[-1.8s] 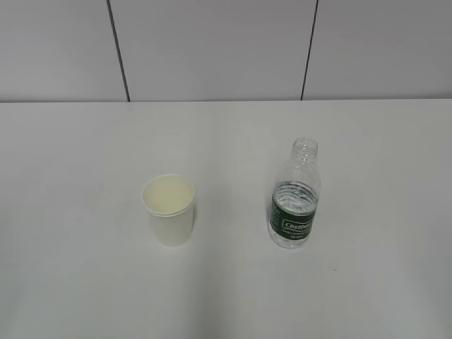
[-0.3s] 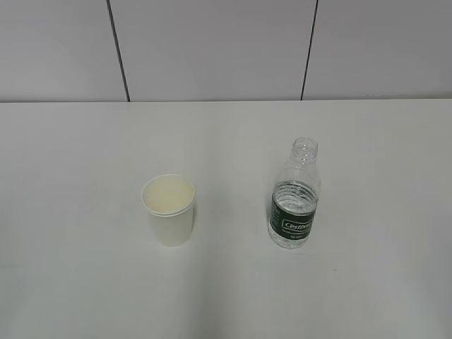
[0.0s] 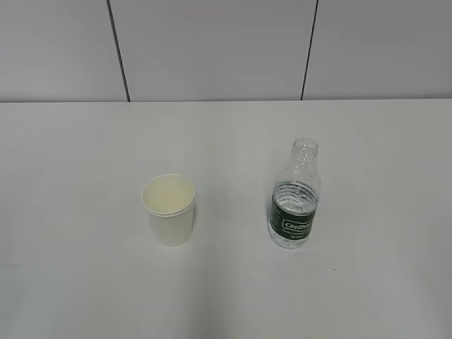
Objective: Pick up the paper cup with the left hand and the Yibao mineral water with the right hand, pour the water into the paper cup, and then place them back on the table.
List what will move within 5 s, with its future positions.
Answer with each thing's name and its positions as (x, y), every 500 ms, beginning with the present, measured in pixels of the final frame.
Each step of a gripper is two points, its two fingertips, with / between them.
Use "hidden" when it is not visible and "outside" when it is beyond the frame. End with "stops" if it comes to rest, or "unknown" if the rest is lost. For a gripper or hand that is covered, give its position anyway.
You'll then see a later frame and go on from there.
robot's left gripper: outside outside outside outside outside outside outside outside (21, 93)/(64, 98) (36, 152)/(76, 158) (67, 192)/(102, 205)

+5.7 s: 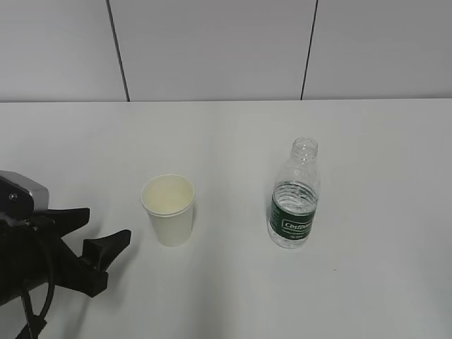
robot's left gripper: (93, 219)/(122, 236) (114, 214)/(140, 236) (137, 204)/(161, 227) (157, 198)/(178, 222) (161, 199)/(182, 223) (169, 204)/(189, 228) (167, 215)/(187, 238) (173, 205)/(193, 228) (174, 206)/(193, 228) (174, 209)/(193, 230) (176, 211)/(191, 229)

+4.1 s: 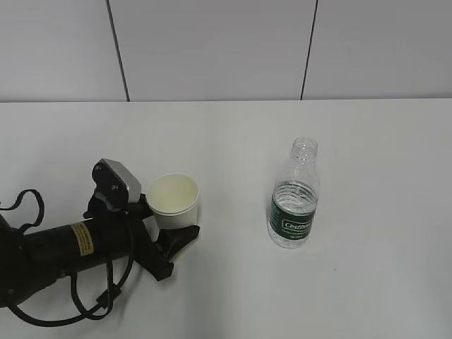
white paper cup: (174, 208) (174, 208) (174, 208) (189, 208) (195, 219) (198, 233) (200, 239) (199, 238) (199, 236) stops
robot's left gripper: (174, 209)/(193, 230) (175, 210)/(192, 230) (177, 211)/(192, 229) (196, 204)/(208, 225) (210, 236)/(215, 265) (211, 244)/(214, 276) (210, 238)/(215, 268) stops

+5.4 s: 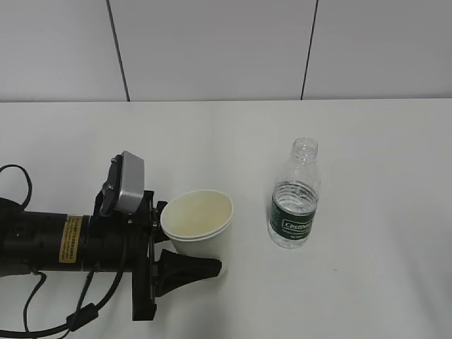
white paper cup: (198, 233) (198, 233) (198, 233) (198, 233) (198, 232) (198, 232) (198, 232) (198, 232) (198, 232) (201, 234) (206, 239)
clear water bottle with green label: (295, 196) (295, 196) (295, 196) (295, 196) (295, 196) (295, 196) (295, 196) (295, 195) (296, 193) (296, 189) (296, 183)
robot's right gripper: outside outside (374, 201)/(412, 181) (335, 233)/(364, 210) (321, 227)/(348, 205) (301, 228)/(323, 203) (291, 228)/(311, 203) (279, 218)/(298, 193) (278, 214)/(295, 192) (280, 211)/(293, 194) (281, 209)/(293, 192)

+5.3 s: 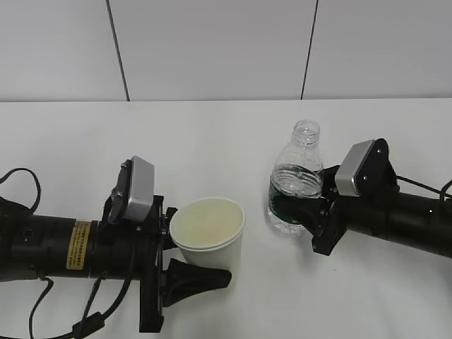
white paper cup: (209, 242) (232, 265) (255, 264) (266, 246) (266, 234) (265, 230) (264, 227) (264, 226) (263, 225) (263, 224) (264, 240)
clear water bottle with green label: (296, 179) (295, 170) (297, 165) (299, 159) (302, 153) (302, 152) (303, 143) (306, 130) (300, 136) (289, 155) (287, 157)
robot's left gripper: (219, 243)/(224, 274) (244, 269)/(248, 305) (259, 265)/(264, 302) (266, 261)/(272, 296) (267, 236)/(276, 267) (265, 234)/(275, 263) (264, 229)/(275, 257) (264, 229)/(275, 257) (264, 228)/(275, 257) (264, 228)/(275, 256) (267, 247)/(274, 280)
robot's right gripper: (279, 199)/(291, 181) (277, 191)/(288, 169) (280, 185)/(290, 161) (284, 182)/(294, 156) (289, 171)/(298, 144) (289, 168)/(297, 141) (293, 164)/(301, 137) (296, 143)/(308, 116) (287, 140)/(298, 115) (280, 162)/(286, 135) (282, 161)/(284, 136)

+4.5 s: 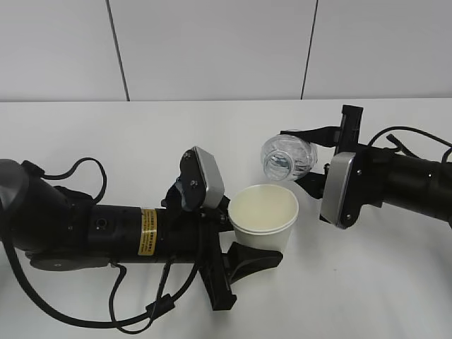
white paper cup: (263, 224) (264, 239) (261, 232) (262, 233) (263, 237) (264, 239) stops
robot's left gripper: (264, 228)/(275, 256) (267, 247)/(275, 279) (260, 236)/(270, 265) (260, 237)/(270, 266) (264, 242)/(273, 273) stops
robot's right gripper: (280, 161)/(286, 135) (282, 161)/(284, 136) (282, 153)/(283, 129) (281, 149)/(281, 126) stops

